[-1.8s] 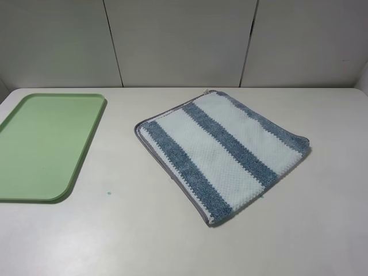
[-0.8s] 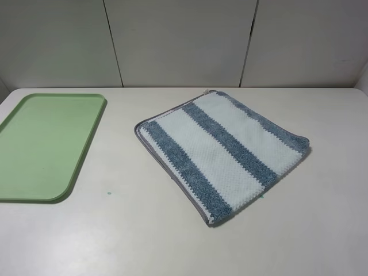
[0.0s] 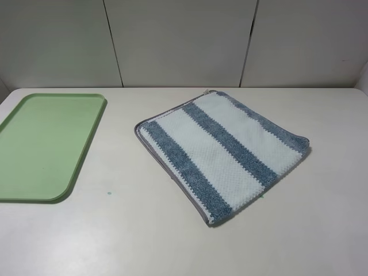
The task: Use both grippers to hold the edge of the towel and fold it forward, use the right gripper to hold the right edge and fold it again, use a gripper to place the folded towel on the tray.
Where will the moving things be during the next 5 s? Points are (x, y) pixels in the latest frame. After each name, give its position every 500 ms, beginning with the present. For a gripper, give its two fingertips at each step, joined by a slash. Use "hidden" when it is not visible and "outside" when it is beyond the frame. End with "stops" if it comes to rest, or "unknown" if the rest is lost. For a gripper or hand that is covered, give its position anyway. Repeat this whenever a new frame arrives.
left gripper: outside outside outside (81, 142)/(83, 123) (139, 189)/(129, 159) (184, 229)/(166, 190) (194, 248)/(179, 206) (200, 248)/(187, 207) (211, 243)/(195, 203) (222, 237)/(202, 199) (223, 235)/(202, 198)
right gripper: outside outside outside (335, 75)/(362, 92) (310, 94)/(348, 110) (286, 112)/(333, 127) (271, 124)/(317, 138) (271, 133)/(316, 147) (268, 131)/(312, 147) (265, 130)/(308, 148) (266, 138)/(307, 155)

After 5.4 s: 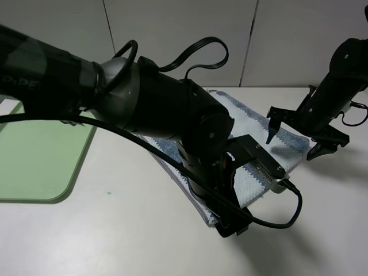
blue and white striped towel: (221, 152) (221, 152) (221, 152) (221, 152) (221, 152) (221, 152) (221, 153) (220, 153) (221, 153) (228, 155) (245, 161)
left gripper: (224, 235)/(201, 198) (226, 233)/(202, 197) (231, 230)/(204, 195) (226, 230)/(203, 196) (221, 230)/(201, 197) (216, 229)/(200, 198) (214, 223)/(203, 202) (212, 216)/(206, 206) (213, 210)/(210, 206) (218, 205)/(215, 201) (235, 212)/(231, 207)
right gripper: (267, 144)/(308, 160) (268, 150)/(308, 164) (267, 152)/(305, 166) (267, 153)/(305, 166) (266, 153)/(305, 166) (266, 153)/(305, 166) (271, 154)/(299, 162) (276, 155)/(293, 158) (281, 153)/(290, 153) (292, 146)/(300, 144) (316, 138)/(324, 136)

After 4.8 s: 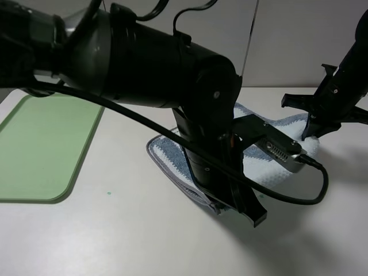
blue and white striped towel: (235, 158) (258, 165) (270, 167) (268, 164) (260, 161) (251, 160) (246, 160) (243, 160) stops
left gripper: (223, 205)/(219, 201) (249, 217)/(245, 213) (256, 211)/(252, 207) (244, 200)/(239, 196) (233, 184)/(228, 180) (221, 174)/(216, 171) (207, 169)/(203, 165) (198, 168)/(195, 164) (202, 172)/(189, 162) (211, 175)/(168, 144) (204, 159)/(156, 122)
right gripper: (302, 140)/(311, 138) (334, 135)/(342, 133) (351, 133)/(360, 131) (340, 128)/(349, 126) (324, 116)/(332, 114) (303, 110)/(310, 109) (288, 109)/(295, 108) (280, 112)/(288, 111) (276, 114)/(294, 113) (268, 109)/(312, 111) (278, 86)/(328, 86)

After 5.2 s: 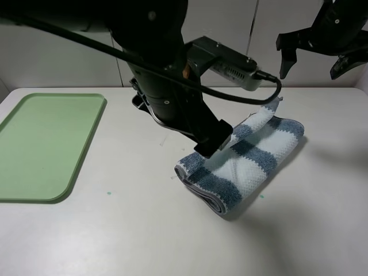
left gripper: (201, 154)/(152, 115) (175, 122)/(117, 79) (113, 118)/(54, 82) outside outside outside outside outside outside outside outside
right gripper: (282, 78)/(332, 79) (298, 71)/(350, 61) (295, 81)/(342, 66) (289, 90)/(331, 73) (286, 94)/(326, 77) (288, 92)/(329, 76) (291, 87)/(333, 71) (290, 95)/(325, 80) (284, 111)/(308, 98) (261, 127)/(282, 117) (243, 144)/(262, 136)

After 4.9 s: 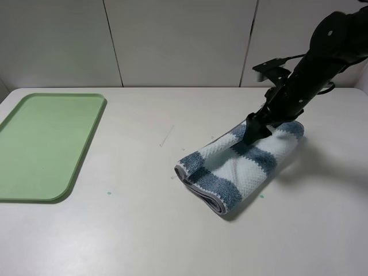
blue and white striped towel: (241, 160) (238, 158) (237, 156) (237, 156) (237, 156) (237, 156) (237, 156) (237, 156) (240, 155) (247, 151) (255, 147)
right gripper: (247, 144)/(266, 135) (235, 141)/(251, 136) (259, 125)/(274, 121) (273, 129)/(289, 124) (279, 132)/(294, 126) (276, 128)/(290, 119) (274, 138)/(286, 130) (273, 140)/(284, 133) (276, 137)/(283, 133) (284, 131)/(289, 126) (291, 124)/(296, 120)

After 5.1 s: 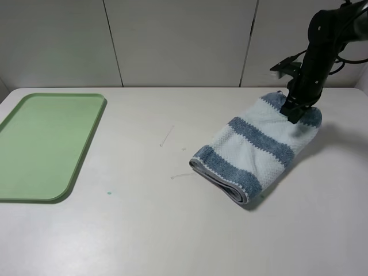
blue and white striped towel: (256, 147) (267, 134) (268, 128) (260, 128) (255, 133) (251, 141) (246, 146) (246, 150) (241, 153) (239, 154) (238, 155)
right gripper: (293, 123)/(297, 119) (302, 105)/(306, 101) (298, 96)/(302, 92) (280, 98)/(284, 94) (266, 109)/(270, 105) (257, 126)/(262, 122) (250, 139)/(254, 135) (247, 150)/(260, 138) (247, 135)/(266, 117) (262, 108)/(287, 89) (281, 87)/(316, 70)

